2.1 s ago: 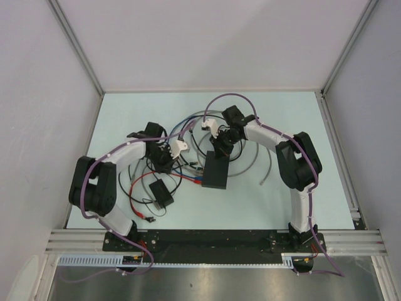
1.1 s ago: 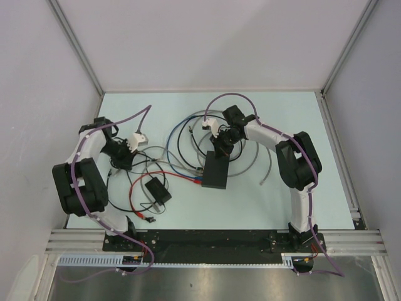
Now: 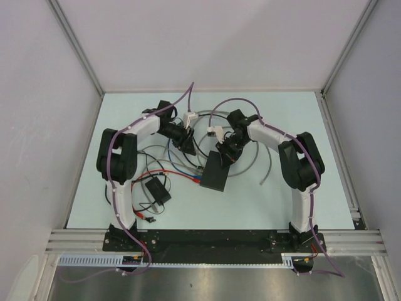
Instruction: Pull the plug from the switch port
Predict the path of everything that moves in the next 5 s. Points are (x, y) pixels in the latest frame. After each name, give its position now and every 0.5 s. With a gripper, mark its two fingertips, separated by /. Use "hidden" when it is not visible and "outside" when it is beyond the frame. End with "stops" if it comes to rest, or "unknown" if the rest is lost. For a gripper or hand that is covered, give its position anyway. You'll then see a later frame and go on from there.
robot's left gripper: (193, 151)/(196, 154) (201, 155)/(203, 156) (202, 162)/(203, 163) (203, 168)/(204, 169) (203, 168)/(204, 168) (204, 168)/(204, 168) (204, 167)/(204, 167) (205, 167)/(205, 167) (205, 166)/(205, 166) (204, 166)/(204, 166) (204, 163)/(204, 163)

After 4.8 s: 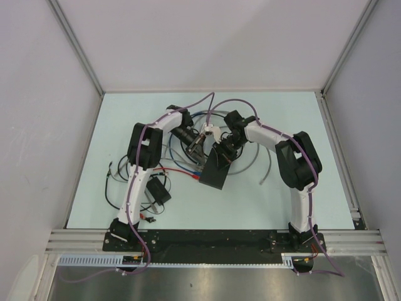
black network switch: (216, 169) (214, 168) (215, 169) (215, 169) (215, 169) (215, 169) (211, 164) stops
robot's left gripper: (204, 164)/(204, 164) (200, 165)/(200, 165) (199, 164)/(199, 164) (204, 134)/(204, 134) (195, 137)/(198, 140) (194, 153)/(197, 155) (193, 161)/(196, 162) (194, 157)/(196, 159) (191, 152)/(193, 153) (193, 158)/(195, 158) (196, 160)/(197, 160)
robot's right gripper: (219, 169)/(219, 169) (219, 169)/(219, 169) (219, 169)/(219, 169) (219, 169)/(219, 169) (226, 157)/(226, 156) (230, 167)/(237, 163) (221, 157)/(224, 155) (222, 146)/(225, 144) (217, 165)/(217, 165) (215, 168)/(215, 168) (214, 168)/(214, 168)

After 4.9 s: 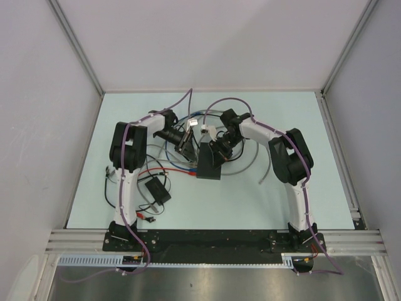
grey ethernet cable: (159, 176) (159, 176) (159, 176) (159, 176) (159, 176) (159, 176) (158, 176) (157, 176) (157, 174) (153, 171) (152, 169)
robot's left gripper: (196, 160)/(197, 160) (197, 161)/(198, 161) (198, 163)/(199, 163) (197, 165)/(198, 165) (197, 165)/(197, 165) (197, 166)/(197, 166) (197, 165)/(197, 165) (194, 165)/(194, 165) (194, 155)/(194, 155) (183, 149)/(183, 149) (185, 136)/(188, 139)

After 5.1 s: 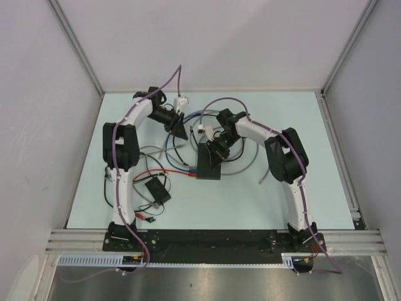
robot's left gripper: (186, 136)/(188, 139) (193, 155)/(195, 157) (200, 162)/(201, 163) (200, 161)/(201, 162) (197, 161)/(198, 161) (197, 164)/(198, 164) (198, 166)/(198, 166) stops

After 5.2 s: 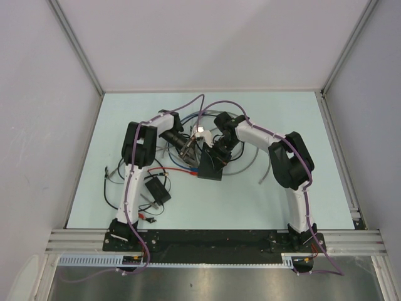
grey ethernet cable: (152, 157) (152, 157) (151, 157) (146, 153) (135, 137) (129, 138) stops
robot's left gripper: (197, 167)/(197, 167) (197, 165)/(197, 165) (193, 169)/(193, 169) (190, 163)/(190, 163) (171, 116)/(173, 117) (182, 123)/(185, 126) (188, 154)/(191, 156) (190, 165)/(192, 166) (194, 168)/(195, 168) stops
robot's right gripper: (216, 172)/(216, 172) (215, 171)/(215, 171) (214, 171)/(214, 171) (214, 171)/(214, 171) (214, 171)/(214, 171) (213, 170)/(214, 168) (223, 158)/(223, 157) (214, 165)/(214, 165) stops

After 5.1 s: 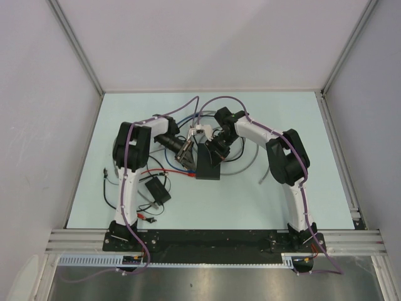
robot's left gripper: (195, 170)/(196, 170) (195, 171)/(196, 171) (196, 171)/(196, 171) (196, 173)/(196, 173) (193, 171)/(193, 171) (194, 168)/(195, 168) (196, 172)/(197, 171) (196, 174)/(197, 173) (195, 178)/(195, 178) (195, 179)/(195, 179) (199, 174)/(199, 173)

